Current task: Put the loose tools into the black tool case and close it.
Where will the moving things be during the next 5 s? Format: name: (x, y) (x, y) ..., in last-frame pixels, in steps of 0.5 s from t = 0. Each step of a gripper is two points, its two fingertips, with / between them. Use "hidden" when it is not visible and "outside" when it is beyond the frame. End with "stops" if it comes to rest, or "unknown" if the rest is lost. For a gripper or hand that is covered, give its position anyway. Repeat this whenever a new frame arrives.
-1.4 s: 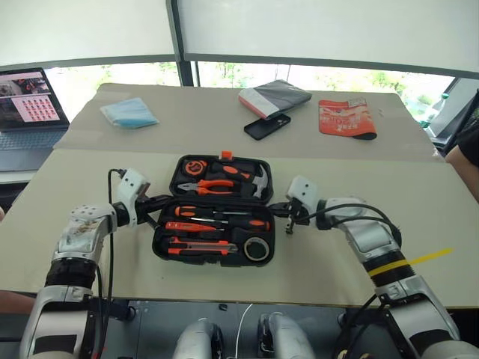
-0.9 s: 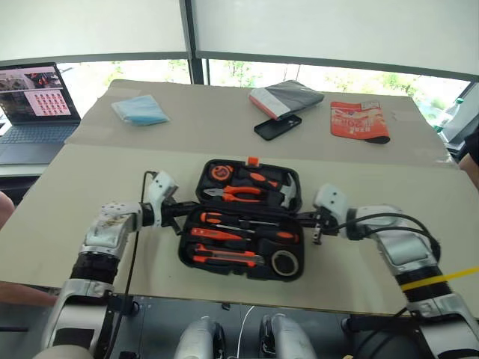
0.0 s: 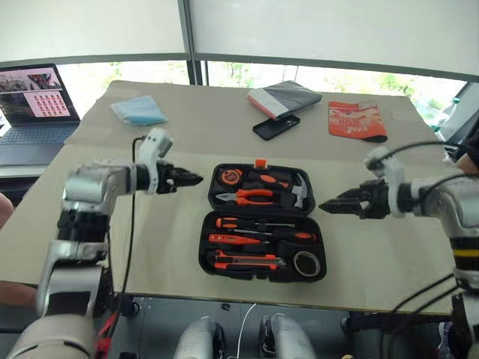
black tool case: (262, 221) (261, 222) (260, 219) (262, 210) (265, 222) (270, 237) (272, 239) (257, 221) (255, 214) stops
left gripper: (203, 177)/(202, 180) (221, 188)/(219, 193) (221, 191)/(218, 195) (211, 188)/(211, 193) (204, 199)/(204, 206) (175, 207)/(183, 222) (205, 204)/(207, 210) (206, 212)/(206, 215) (219, 174)/(218, 177) (261, 198)/(260, 201) (272, 208)/(271, 211)
right gripper: (319, 205)/(319, 208) (302, 197)/(303, 201) (300, 194)/(301, 198) (306, 187)/(306, 191) (323, 196)/(317, 204) (349, 229)/(342, 242) (323, 270)/(321, 275) (293, 237)/(293, 240) (293, 229)/(293, 232) (289, 234)/(289, 237) (286, 235)/(286, 238)

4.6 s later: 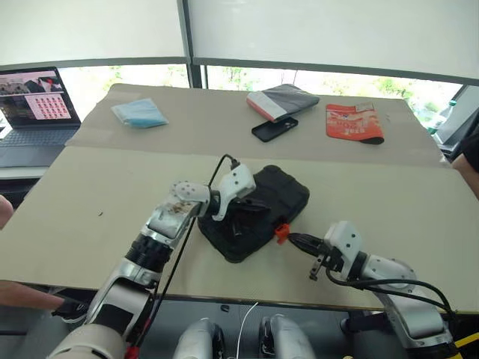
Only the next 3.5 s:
black tool case: (253, 214) (253, 214) (247, 211) (247, 211) (247, 211) (244, 210) stops
left gripper: (271, 206)/(270, 209) (272, 209)/(271, 211) (266, 203)/(265, 206) (264, 204)/(263, 207) (265, 205)/(264, 207) (263, 203)/(262, 205) (262, 200)/(261, 203) (261, 194)/(260, 197)
right gripper: (288, 235)/(287, 238) (286, 236)/(286, 239) (277, 230)/(276, 233) (279, 218)/(279, 221) (281, 232)/(281, 235) (275, 226)/(275, 228) stops

